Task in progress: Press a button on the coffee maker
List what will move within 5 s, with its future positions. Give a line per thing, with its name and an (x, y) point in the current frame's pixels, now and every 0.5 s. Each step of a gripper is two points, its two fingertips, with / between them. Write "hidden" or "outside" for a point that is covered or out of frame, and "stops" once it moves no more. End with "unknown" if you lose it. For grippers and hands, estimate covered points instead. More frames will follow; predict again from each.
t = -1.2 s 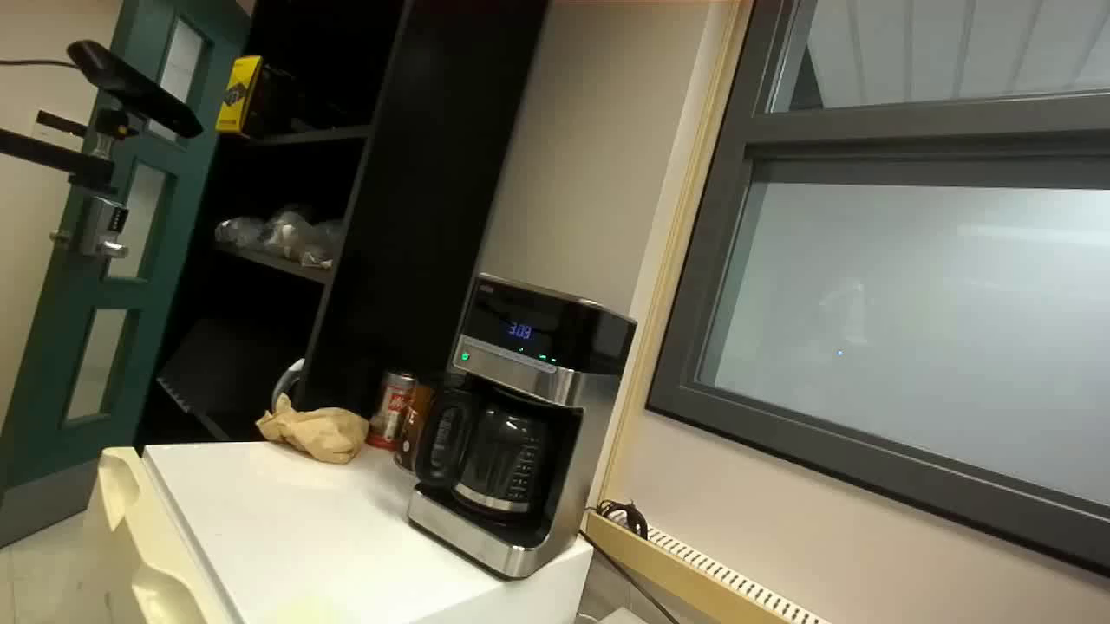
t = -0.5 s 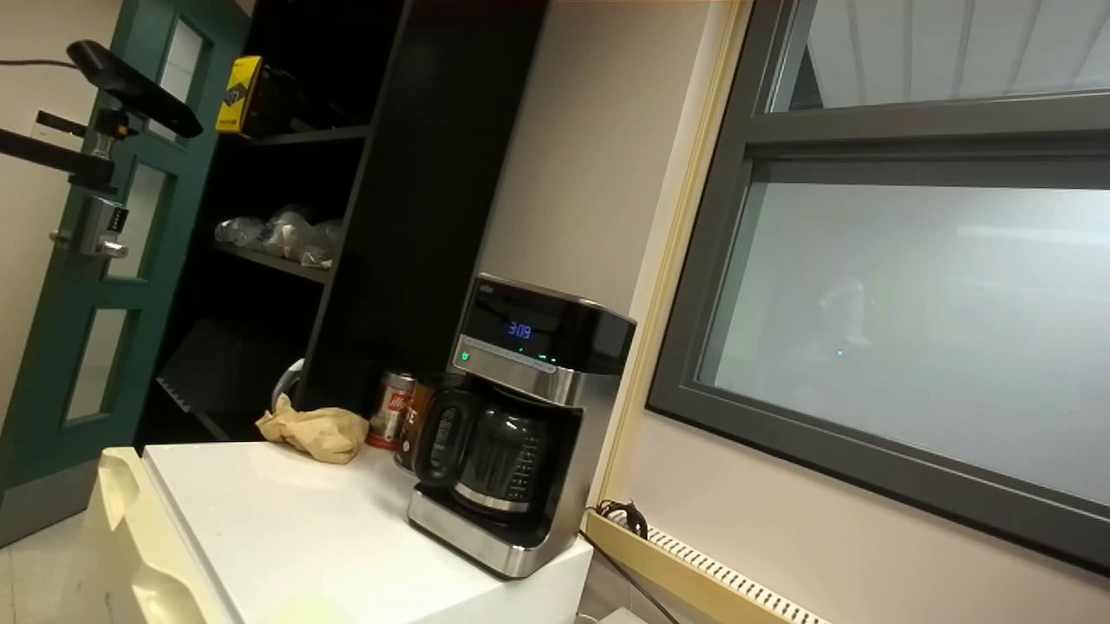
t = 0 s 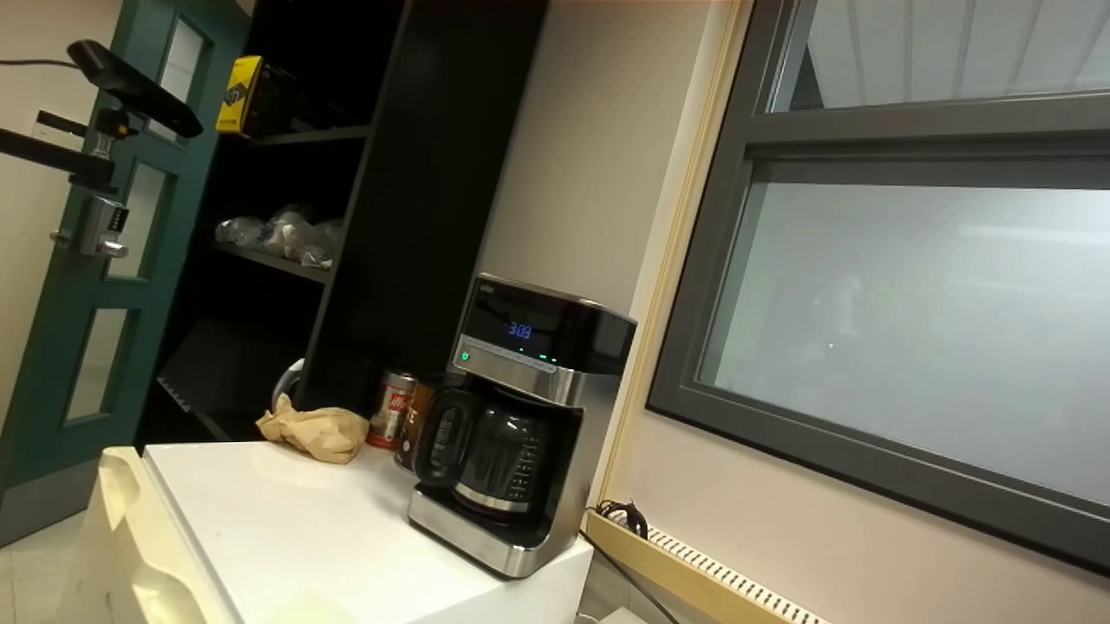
gripper: outside (371, 133)/(160, 165) (518, 246)/(431, 265) (521, 303)/(520, 304) (531, 336)/(530, 337) (531, 349)/(531, 350) (531, 364)/(531, 364) (537, 363)/(536, 363) (534, 375)/(534, 376) stops

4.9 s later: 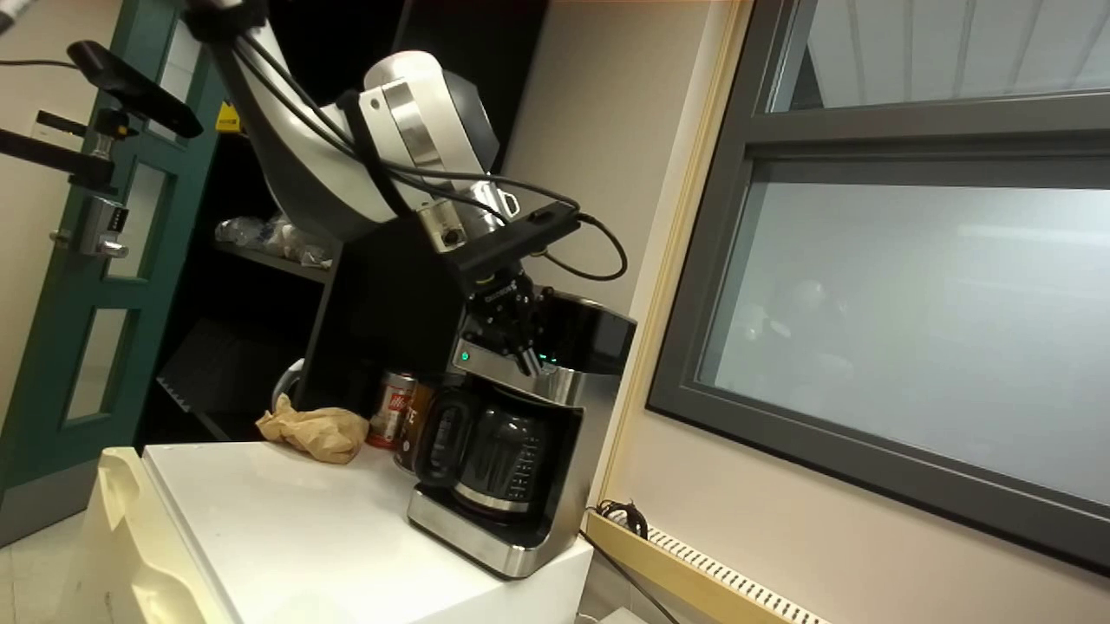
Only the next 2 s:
gripper: (535, 374)/(535, 374) (536, 373)/(536, 374) (535, 372)/(535, 372) (546, 345)/(546, 345) (535, 348)/(535, 348)

